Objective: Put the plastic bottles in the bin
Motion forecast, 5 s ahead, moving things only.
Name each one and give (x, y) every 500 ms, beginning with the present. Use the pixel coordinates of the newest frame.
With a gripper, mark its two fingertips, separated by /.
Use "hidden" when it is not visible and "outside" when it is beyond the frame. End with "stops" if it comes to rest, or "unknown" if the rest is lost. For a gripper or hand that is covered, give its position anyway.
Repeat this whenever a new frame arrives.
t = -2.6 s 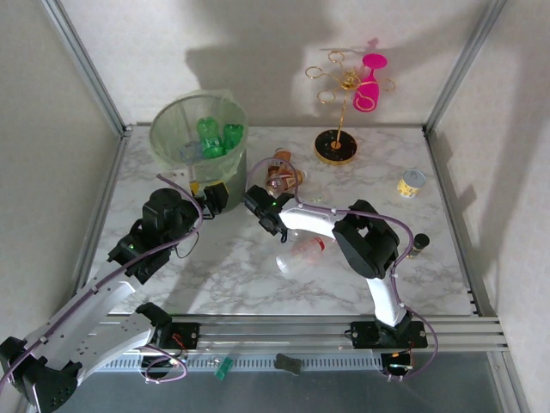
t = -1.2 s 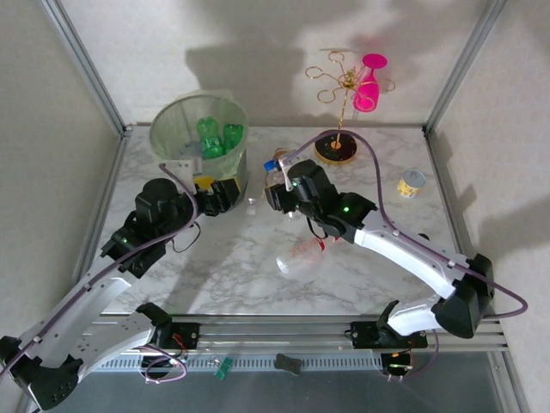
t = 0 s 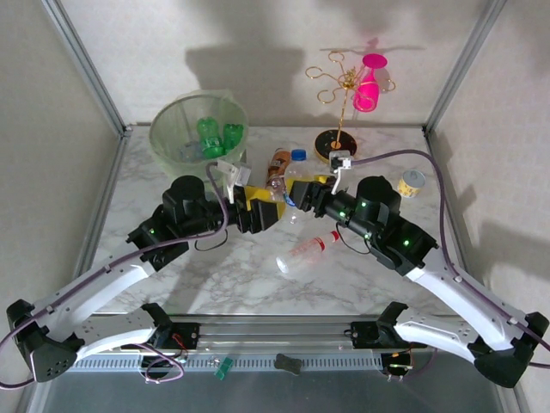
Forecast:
water bottle with blue cap and label: (297, 187) (290, 192) (288, 197) (288, 200) (249, 152) (207, 116) (187, 124) hidden hidden (180, 149) (180, 149)
robot's left gripper: (270, 194)/(284, 204) (281, 203)/(288, 219) (289, 205)/(289, 221) (298, 215)/(299, 224) (265, 175)/(273, 181) (211, 127)/(223, 118) (192, 141)/(203, 129) (191, 151)/(207, 132) (184, 133)/(201, 116) (215, 177)/(233, 175) (209, 195)/(227, 195)
robot's right gripper: (289, 181)/(302, 179) (281, 185)/(287, 180) (284, 192)/(286, 185) (285, 196)/(287, 189) (315, 181)/(333, 179) (318, 183)/(343, 186) (322, 183)/(348, 187) (323, 183)/(349, 186) (321, 181)/(347, 184) (299, 191)/(327, 192) (295, 191)/(321, 199)

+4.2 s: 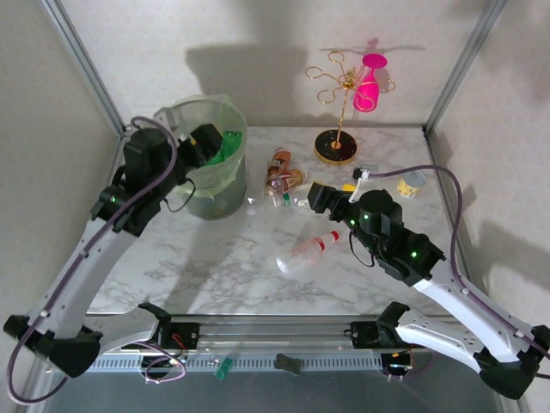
clear bottle with green neck band: (301, 199) (301, 199) (301, 199) (301, 198) (302, 199) (305, 200) (305, 192) (291, 189) (281, 193) (276, 196) (272, 196)
robot's left gripper: (197, 141)/(216, 129) (212, 193)/(230, 193) (208, 195)/(226, 195) (210, 196)/(228, 196) (212, 198)/(230, 198) (210, 197)/(229, 198) (212, 196)/(234, 197) (247, 193)/(269, 199) (264, 196)/(284, 204) (272, 197)/(287, 203) (270, 195)/(283, 199)
robot's right gripper: (315, 184)/(342, 186) (292, 197)/(320, 198) (308, 187)/(328, 201) (309, 178)/(322, 198) (309, 182)/(320, 202) (319, 192)/(324, 201) (320, 173)/(327, 184) (297, 164)/(307, 170) (285, 171)/(295, 176) (275, 175)/(285, 180) (268, 171)/(286, 181)

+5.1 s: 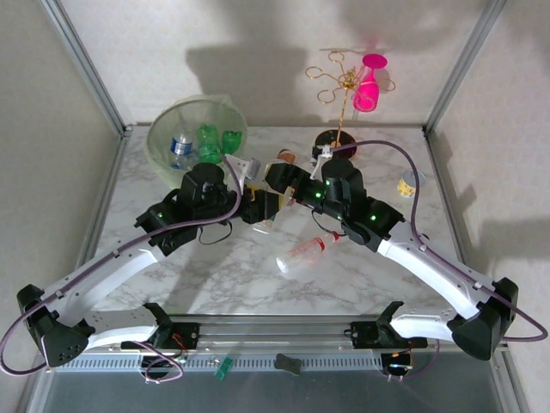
clear bottle with green neck band: (271, 196) (212, 138) (187, 130) (181, 134) (182, 144) (180, 150) stops
robot's left gripper: (269, 193)/(282, 197) (209, 141)/(224, 138) (182, 133)/(197, 123) (175, 140)/(188, 127) (173, 150)/(190, 132) (160, 138)/(177, 118) (209, 163)/(226, 162) (207, 187)/(224, 189) (210, 190)/(227, 193) stops
robot's right gripper: (268, 172)/(289, 182) (311, 155)/(334, 166) (305, 168)/(330, 179) (305, 168)/(330, 179) (305, 169)/(330, 179) (308, 169)/(332, 180) (292, 183)/(319, 193) (296, 198)/(318, 212) (291, 181)/(310, 195) (287, 184)/(302, 196) (294, 187)/(305, 196)

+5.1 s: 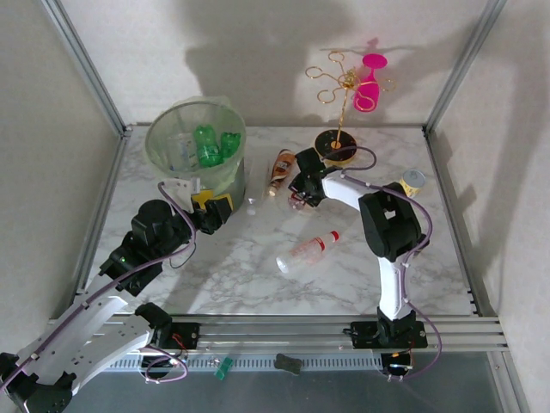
bottle with red and gold label: (301, 192) (304, 190) (287, 188) (276, 199) (276, 200) (266, 193) (243, 171) (219, 149) (209, 123) (201, 121) (204, 119)
robot's left gripper: (212, 192)/(229, 195) (211, 191)/(228, 194) (219, 171)/(239, 172) (252, 177)/(271, 181) (261, 181)/(269, 183) (259, 181)/(266, 183) (251, 179)/(257, 180) (208, 136)/(216, 135) (186, 103)/(193, 98) (185, 115)/(189, 109) (186, 115)/(193, 102)
robot's right gripper: (296, 189)/(307, 198) (303, 189)/(316, 195) (279, 185)/(292, 182) (262, 207)/(274, 199) (258, 210)/(270, 202) (257, 210)/(269, 202) (250, 214)/(275, 197) (258, 208)/(288, 193) (269, 204)/(300, 191) stops

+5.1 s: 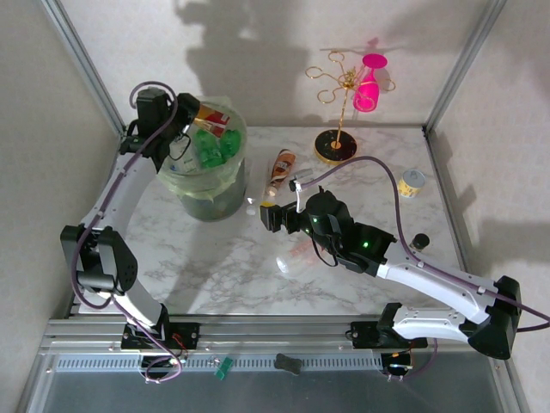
brown coffee bottle: (280, 171) (280, 171) (280, 171) (280, 171) (282, 172) (289, 174) (302, 184) (311, 173) (303, 184) (294, 190) (292, 192)
robot's left gripper: (186, 117)/(194, 102) (185, 102)/(191, 95) (202, 118)/(210, 111) (197, 139)/(208, 136) (207, 178)/(218, 178) (206, 178)/(218, 178) (206, 177)/(219, 177) (234, 185)/(254, 187) (283, 211)/(297, 218) (298, 205)/(308, 212) (300, 205)/(306, 209)
robot's right gripper: (265, 203)/(296, 191) (266, 202)/(298, 190) (277, 194)/(310, 186) (290, 172)/(315, 176) (278, 165)/(303, 170) (281, 159)/(301, 165) (295, 174)/(308, 179) (302, 159)/(315, 164) (296, 164)/(305, 167) (284, 173)/(291, 173) (283, 175)/(290, 175)

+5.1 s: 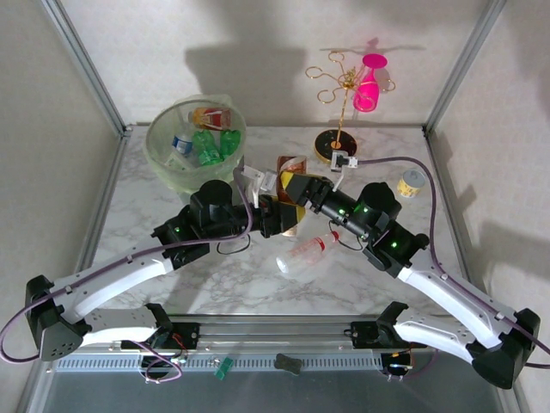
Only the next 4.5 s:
brown coffee bottle: (291, 193) (206, 130) (186, 119) (196, 125) (212, 132) stops
clear unlabeled bottle with white cap: (256, 187) (256, 187) (256, 187) (256, 187) (256, 187) (256, 187) (256, 187) (257, 187) (263, 187) (280, 188)
robot's left gripper: (298, 205)/(304, 209) (223, 139)/(234, 138) (195, 131)/(203, 122) (199, 140)/(208, 125) (192, 137)/(205, 116) (192, 135)/(207, 124) (199, 178)/(215, 179) (208, 190)/(223, 196) stops
robot's right gripper: (283, 175)/(294, 176) (316, 168)/(333, 170) (311, 170)/(331, 172) (310, 172)/(331, 174) (307, 171)/(329, 173) (289, 180)/(313, 182) (270, 182)/(294, 188) (250, 174)/(273, 180) (255, 174)/(274, 179) (281, 190)/(303, 190)

